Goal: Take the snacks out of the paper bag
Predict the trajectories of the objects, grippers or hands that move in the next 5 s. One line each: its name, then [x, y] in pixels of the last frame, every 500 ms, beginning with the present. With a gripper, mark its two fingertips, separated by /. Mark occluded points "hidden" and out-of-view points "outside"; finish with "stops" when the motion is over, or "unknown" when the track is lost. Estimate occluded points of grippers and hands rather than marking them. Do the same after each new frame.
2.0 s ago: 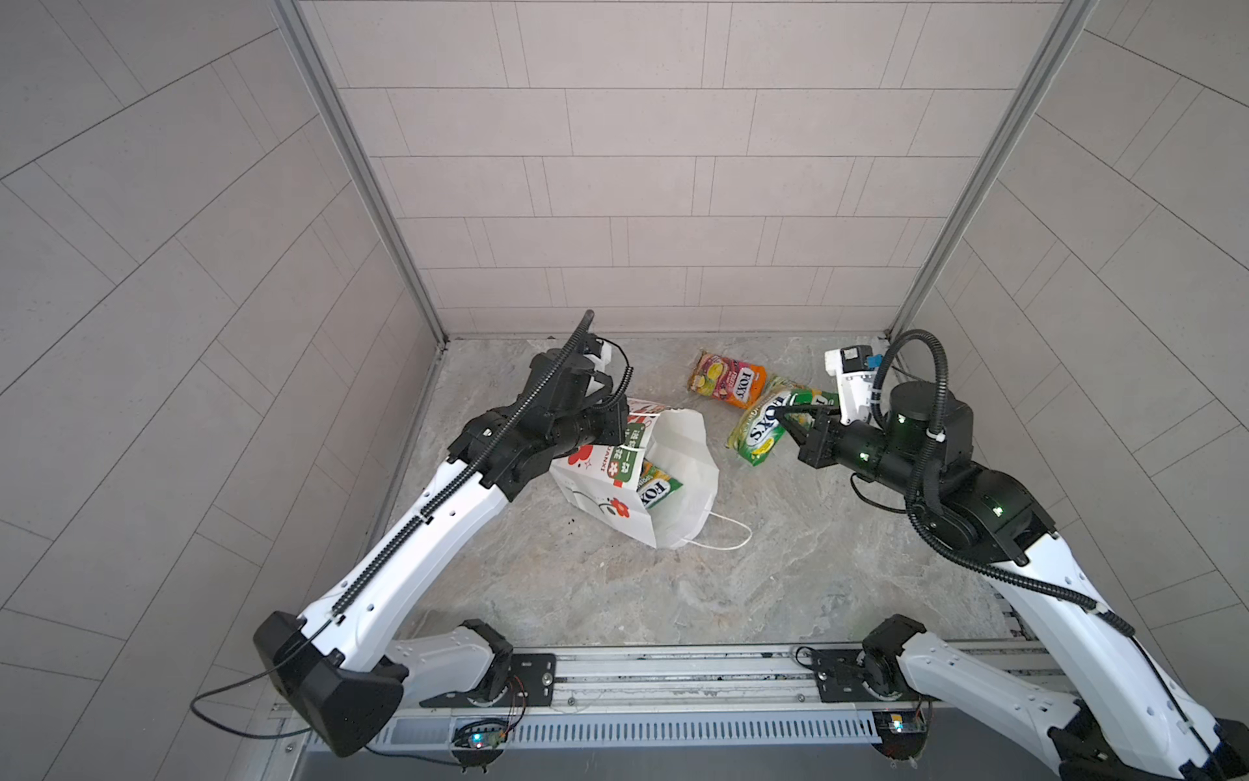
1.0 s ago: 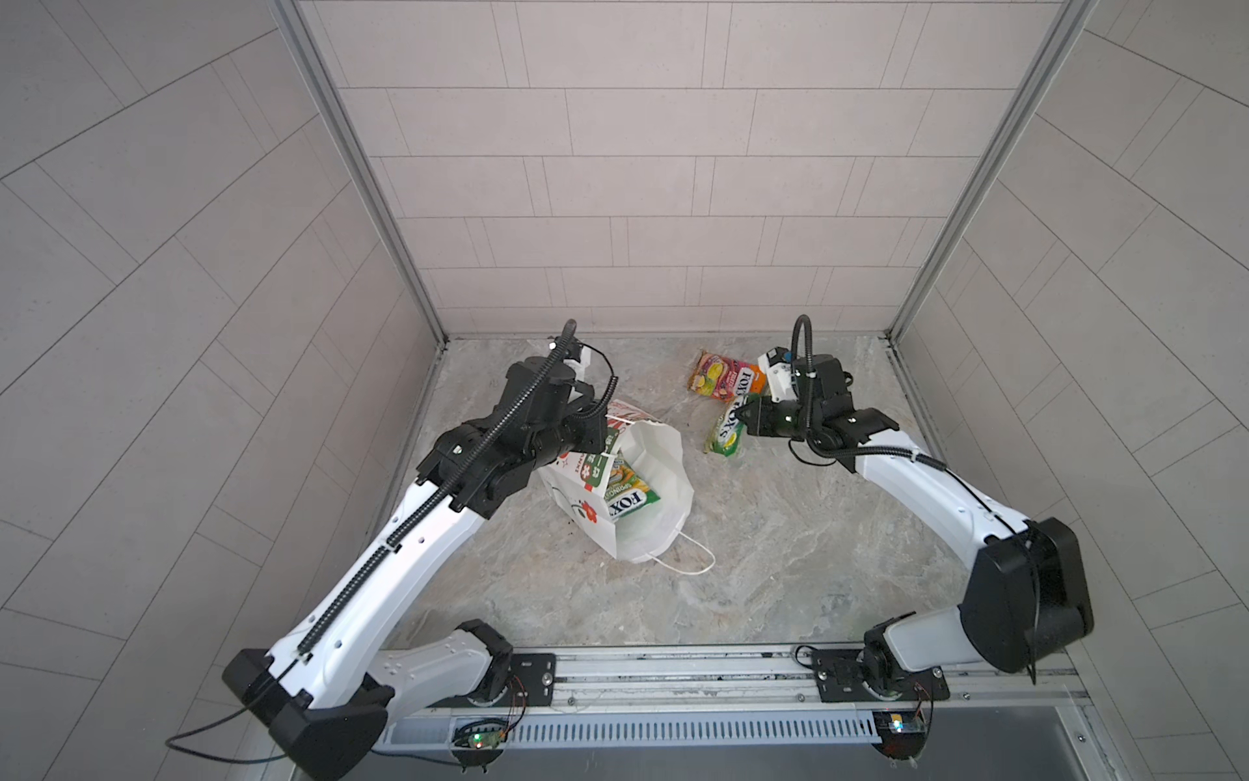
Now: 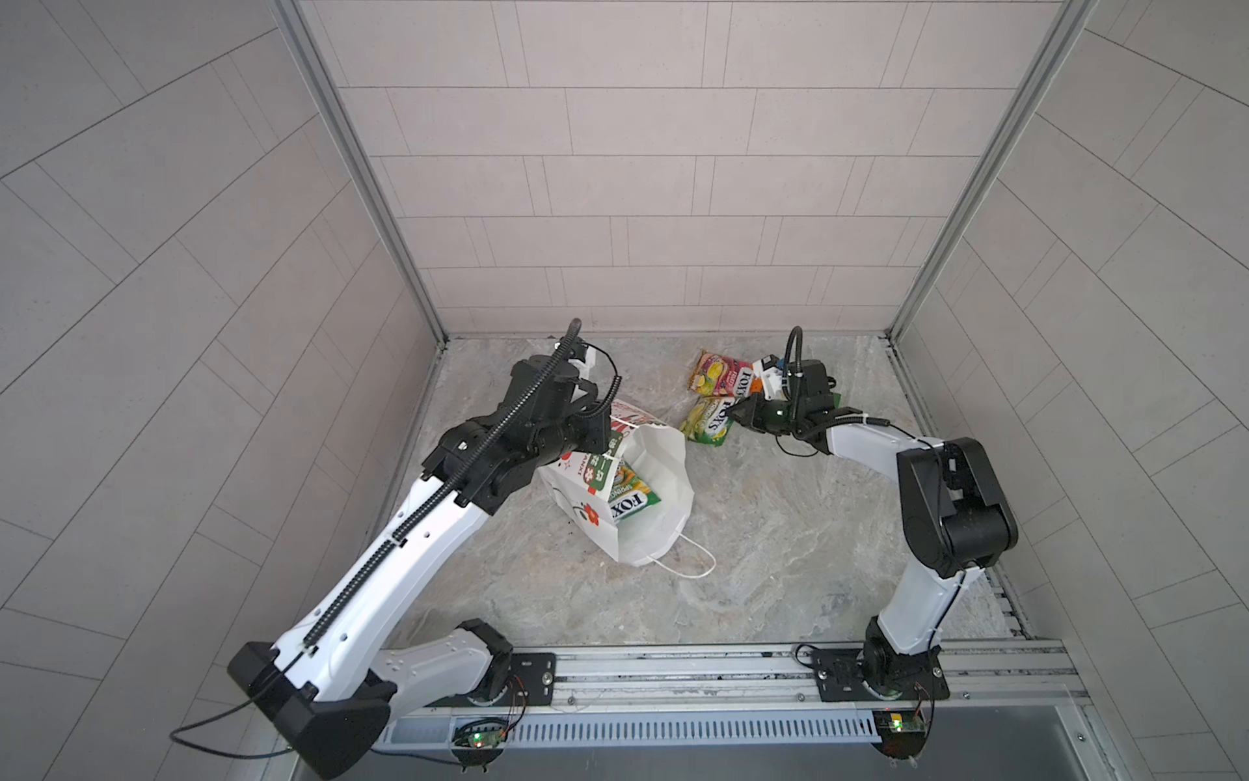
white floral paper bag: [619, 484] [619, 486] [619, 486] [619, 486] [619, 486] [619, 483] [617, 474] [613, 467] stops
left gripper: [607, 432]/[607, 439] [611, 432]/[611, 439] [611, 432]/[611, 439] [611, 432]/[611, 439] [614, 429]/[614, 437] [623, 413]/[623, 421] [629, 393]/[629, 401] stops
right gripper: [724, 408]/[724, 414] [728, 428]/[728, 433] [728, 428]/[732, 437] [739, 424]/[754, 441] [732, 442]/[759, 467] [691, 484]/[725, 511] [652, 503]/[683, 528] [631, 495]/[659, 520] [663, 479]/[680, 505] [644, 484]/[663, 507] [637, 477]/[651, 502]

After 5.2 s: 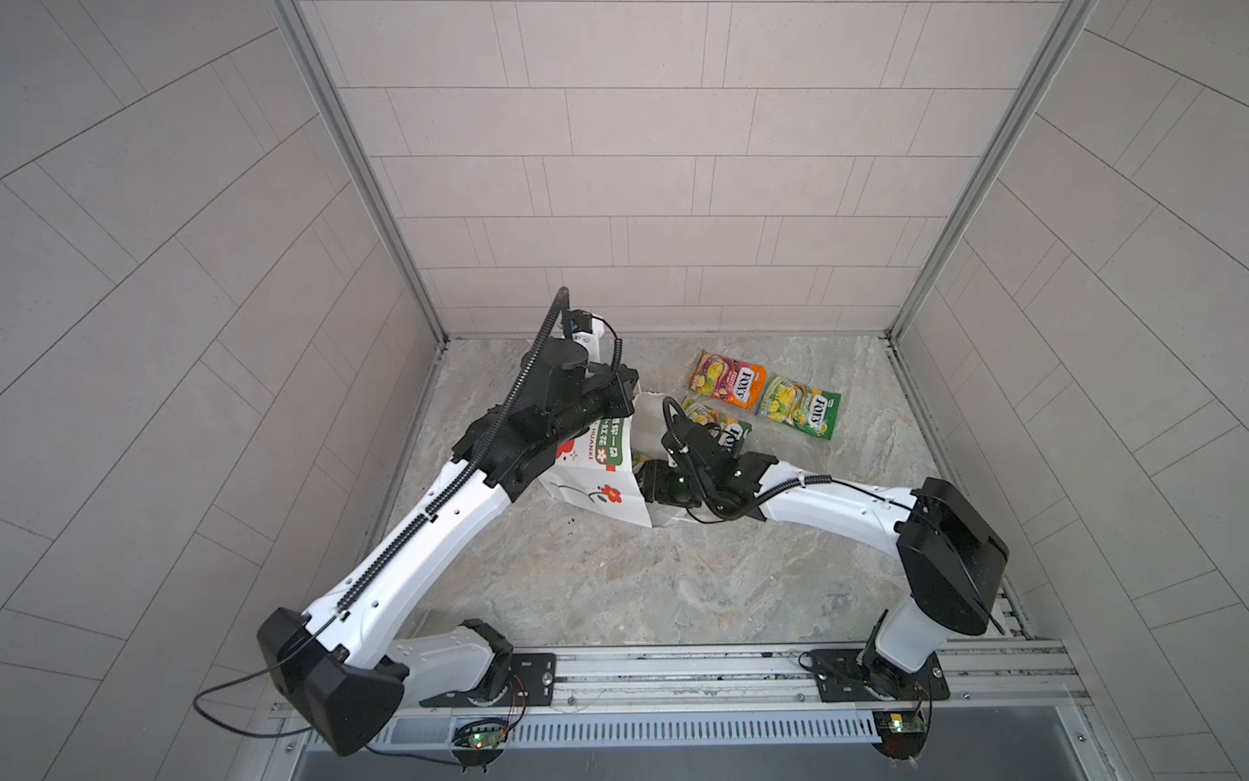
green Fox's candy packet: [626, 465] [626, 463] [628, 457] [642, 457] [664, 458] [677, 452] [715, 431] [767, 433] [783, 446] [775, 456] [783, 471]
right gripper: [634, 474]/[646, 500] [632, 465]/[644, 489] [635, 465]/[640, 477] [651, 458]/[653, 465] [673, 444]/[675, 450] [687, 437]/[687, 442] [726, 411]/[726, 417] [777, 403]/[777, 409] [791, 414]/[791, 420] [794, 433]/[794, 438] [814, 457]/[814, 463]

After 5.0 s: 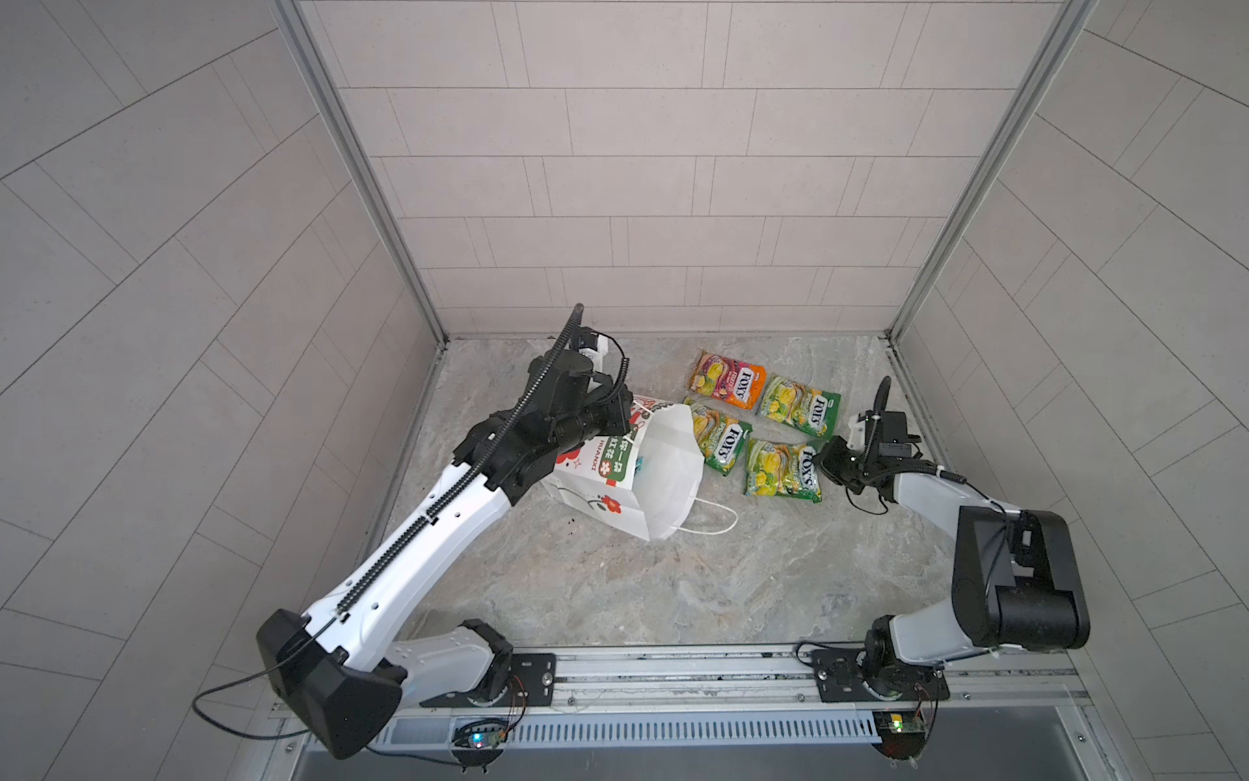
teal Fox's candy packet: [611, 467] hidden [617, 474] [617, 474] [617, 474] hidden hidden hidden hidden [628, 469] [653, 466]
right gripper: [814, 457]/[814, 463] [806, 458]/[813, 469] [772, 449]/[793, 475] [679, 494]/[712, 521] [629, 514]/[654, 537] [620, 491]/[636, 512] [616, 474]/[626, 495] [613, 468]/[620, 485] [613, 463]/[615, 471] [638, 459]/[638, 465] [665, 454]/[665, 460]

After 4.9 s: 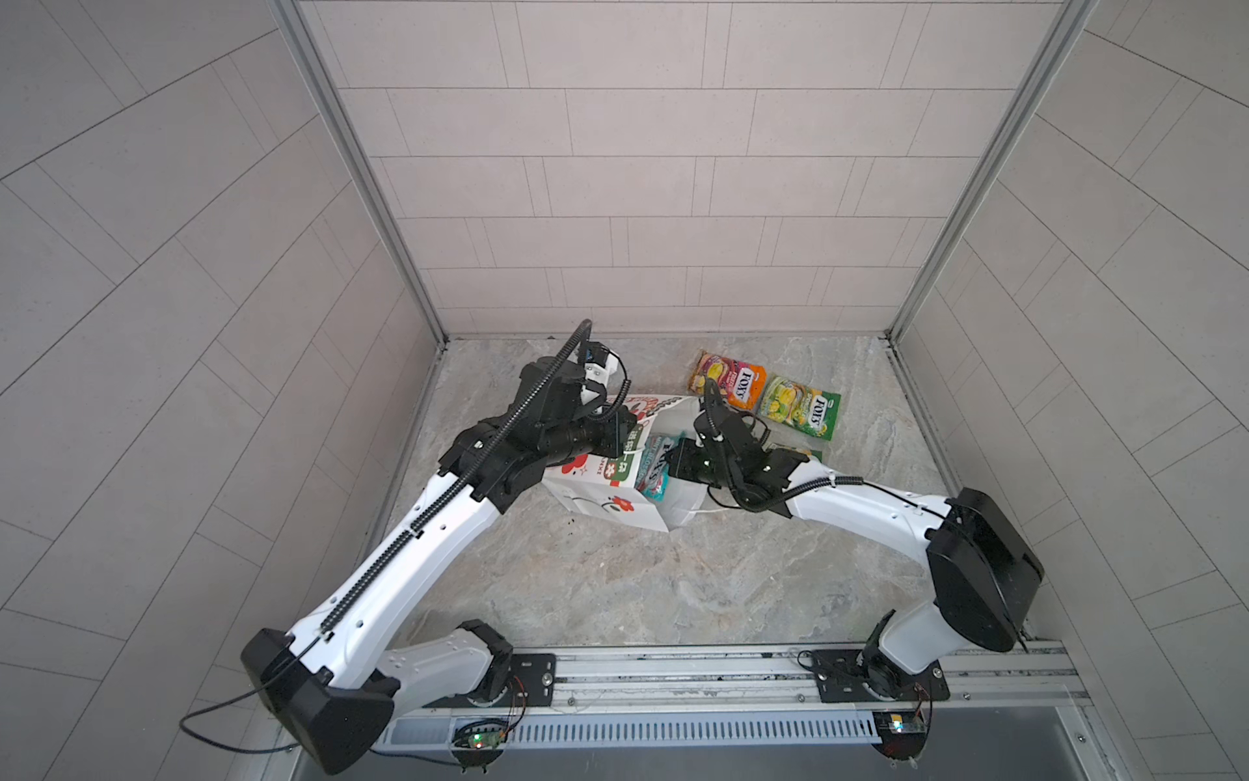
white floral paper bag: [628, 463] [634, 471] [630, 471] [623, 465] [610, 470] [607, 474] [599, 484] stops
teal Fox's candy packet: [652, 467] [663, 462] [676, 458] [689, 451] [716, 409] [775, 448] [728, 489] [671, 481] [669, 496] [685, 509] [695, 512]
teal Fox's candy packet: hidden hidden [619, 477] [615, 471] hidden [584, 480] [578, 492] stops
left gripper: [626, 432]/[626, 439] [625, 433]/[625, 441] [622, 432]/[622, 440] [620, 428]/[620, 435] [617, 428]/[617, 435] [602, 433]/[602, 441] [581, 449]/[581, 457] [578, 451]/[578, 459] [582, 451]/[582, 459] [587, 451]/[587, 459] [594, 451]/[594, 459]
right gripper: [663, 455]/[663, 461] [673, 449]/[673, 455] [682, 440]/[682, 446] [697, 431]/[697, 437] [724, 388]/[724, 393] [775, 412]/[775, 418] [730, 468]/[730, 474] [675, 462]/[675, 468] [677, 480]/[677, 486] [707, 497]/[708, 503] [725, 495]/[731, 511]

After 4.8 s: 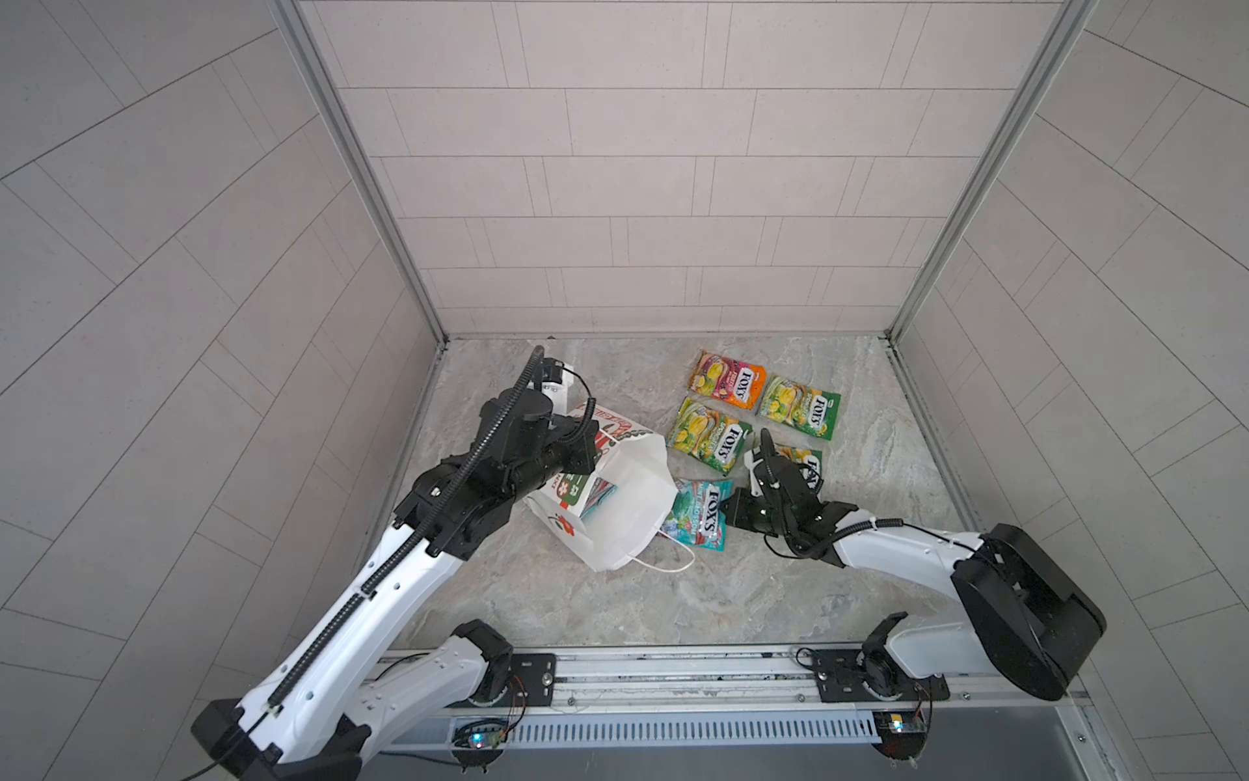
white floral paper bag: [601, 488] [603, 488] [603, 488] [603, 482] [601, 482] [600, 481] [597, 475] [594, 467] stops
teal Fox's candy packet: [580, 492] [582, 490] [584, 490] [584, 482] [584, 482] [584, 482] hidden hidden hidden [595, 471] [607, 463]
left gripper: [591, 451]/[591, 459] [597, 451]/[597, 459] [603, 445]/[603, 453] [613, 424]/[613, 432] [615, 418]/[615, 426] [616, 415]/[616, 423] [618, 409]/[618, 417] [619, 405]/[619, 413] [615, 407]/[615, 414] [605, 417]/[605, 425] [597, 427]/[597, 434]
right gripper: [720, 502]/[722, 510] [730, 488]/[742, 514] [701, 469]/[732, 502] [644, 506]/[681, 537] [615, 508]/[644, 531] [603, 500]/[626, 524] [600, 486]/[618, 509] [599, 470]/[611, 491] [600, 466]/[605, 478] [603, 465]/[604, 472] [613, 455]/[613, 461]

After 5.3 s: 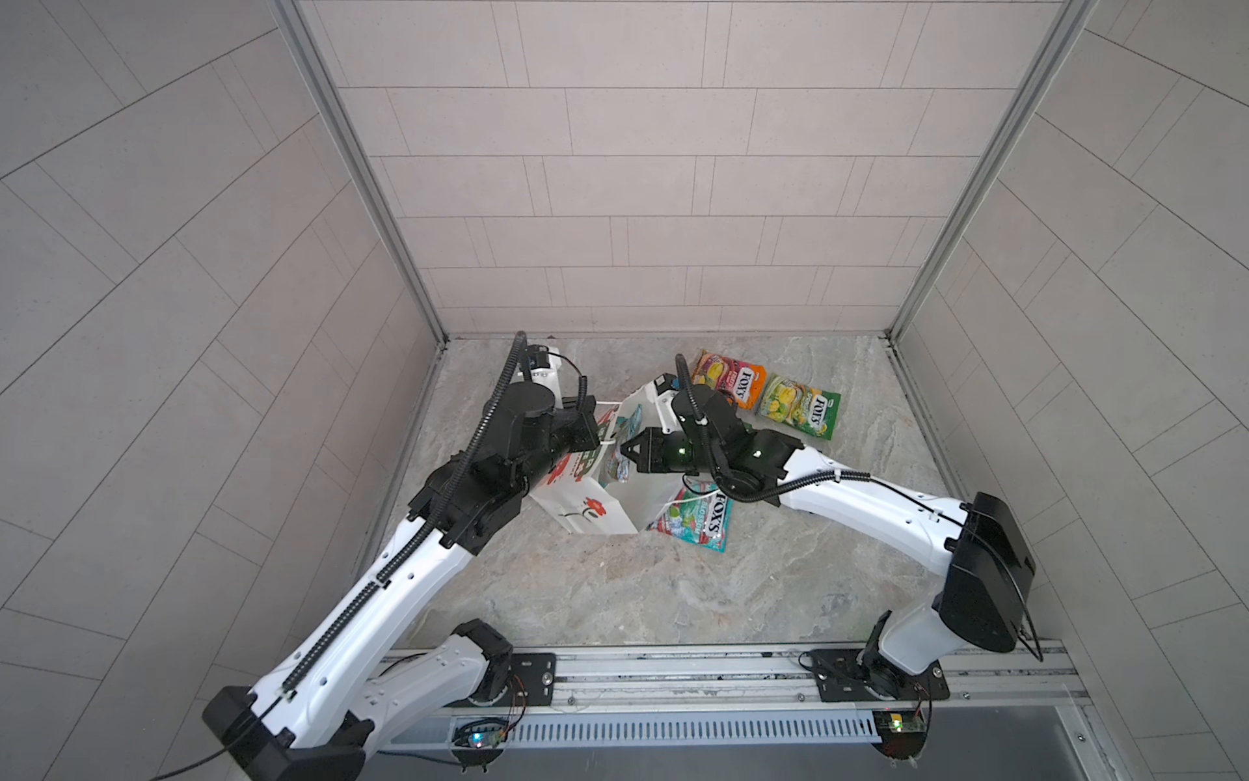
white floral paper bag: [609, 465] [623, 466] [637, 463] [649, 458] [641, 457] [628, 455] [618, 455] [609, 455] [601, 465] [597, 447] [605, 443]
teal Fox's candy packet: [619, 455] [627, 437] [634, 419] [642, 393] [637, 375] [634, 353] [642, 324] [650, 295] [767, 285] [806, 410] [806, 496]
left gripper: [595, 430]/[595, 437] [595, 431]/[595, 439] [595, 435]/[595, 443] [594, 438]/[594, 446] [596, 439]/[596, 447] [593, 439]/[593, 447] [584, 438]/[584, 446] [576, 437]/[576, 445] [566, 428]/[566, 435] [566, 404]/[566, 412] [580, 398]/[580, 406]
right gripper: [621, 445]/[621, 451] [625, 432]/[625, 438] [629, 414]/[629, 420] [632, 381]/[632, 387] [624, 356]/[624, 362] [620, 333]/[620, 339] [628, 305]/[627, 311] [636, 277]/[634, 283] [751, 267]/[749, 273] [790, 400]/[790, 406] [800, 486]/[800, 492]

